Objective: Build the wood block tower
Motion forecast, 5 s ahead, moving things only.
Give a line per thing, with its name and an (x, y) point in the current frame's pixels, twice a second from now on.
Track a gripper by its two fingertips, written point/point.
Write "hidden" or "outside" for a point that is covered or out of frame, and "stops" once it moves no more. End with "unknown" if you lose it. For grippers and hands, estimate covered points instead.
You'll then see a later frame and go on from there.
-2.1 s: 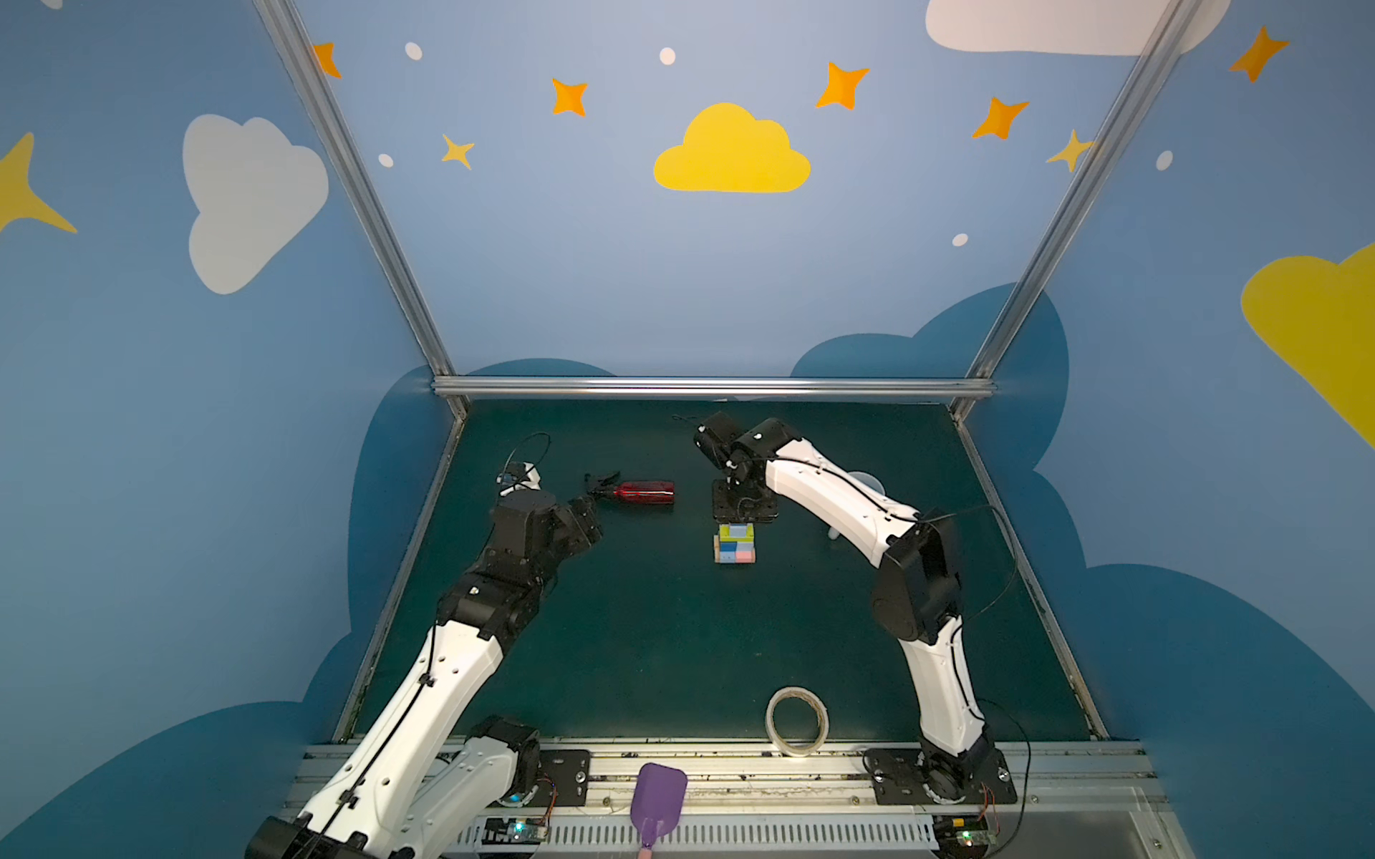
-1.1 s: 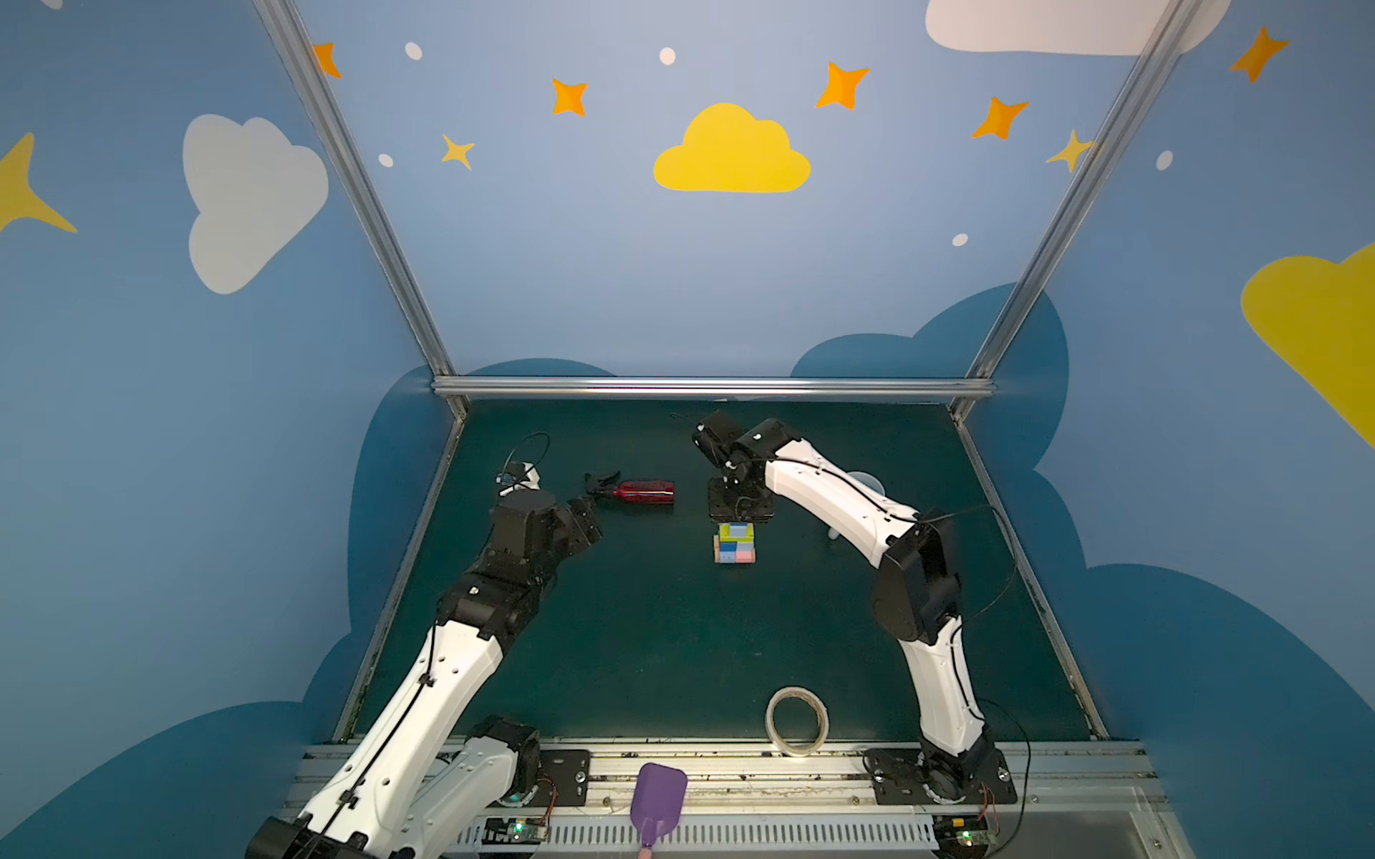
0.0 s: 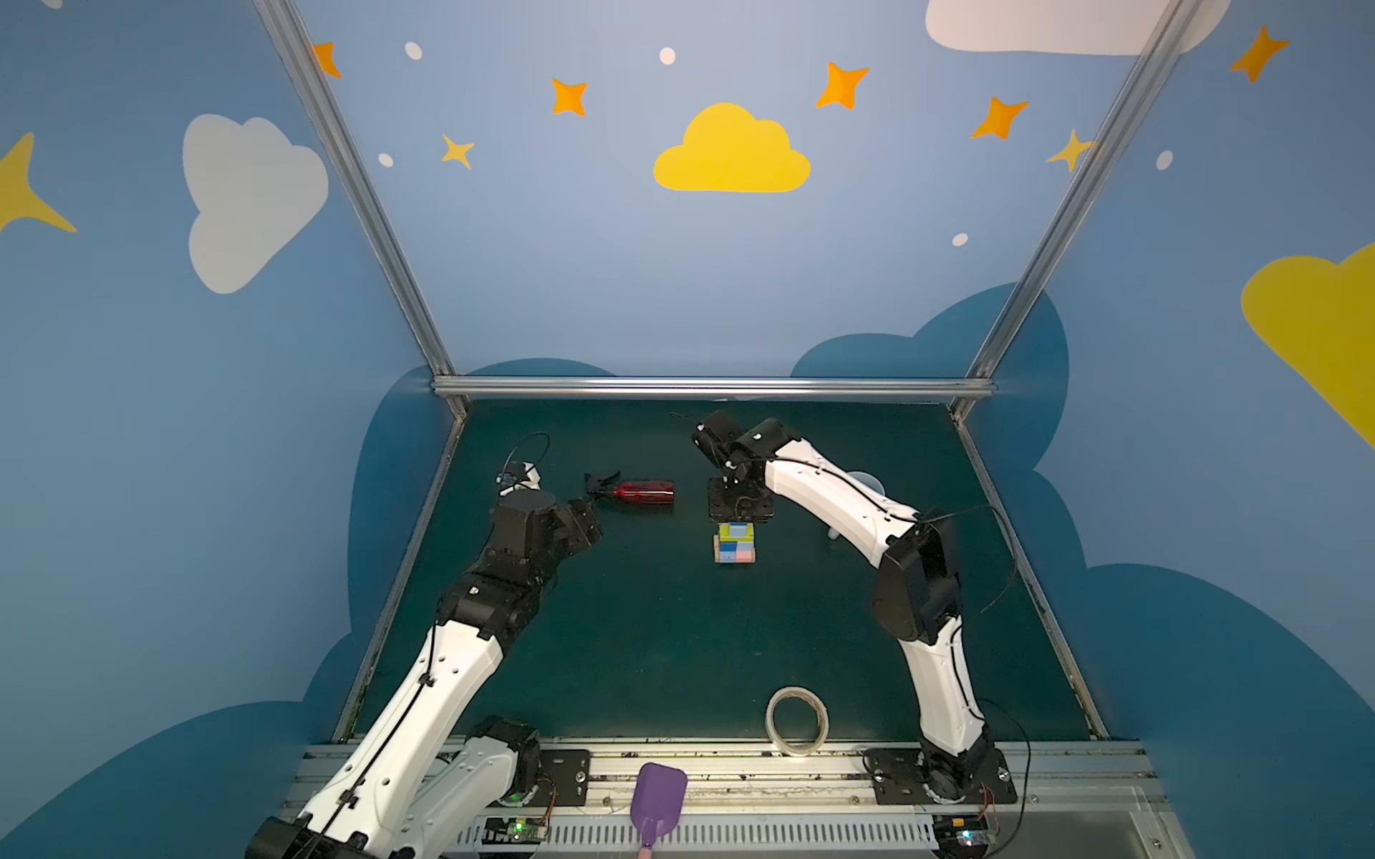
left gripper: (584, 503)/(597, 535) (584, 503)/(597, 535) (584, 503)/(597, 535) (582, 507)/(595, 539) (578, 513)/(591, 545) (570, 523)/(583, 555) (571, 542)/(580, 572) (575, 538)/(580, 565) (576, 530)/(580, 554) stops
right gripper: (728, 515)/(748, 515) (726, 515)/(748, 515) (720, 513)/(754, 513) (736, 475)/(738, 505) (825, 500)/(821, 533) (880, 547)/(873, 577) (889, 552)/(883, 578) (884, 543)/(878, 567) (881, 535)/(874, 556) (872, 528)/(867, 549) (870, 528)/(866, 549)

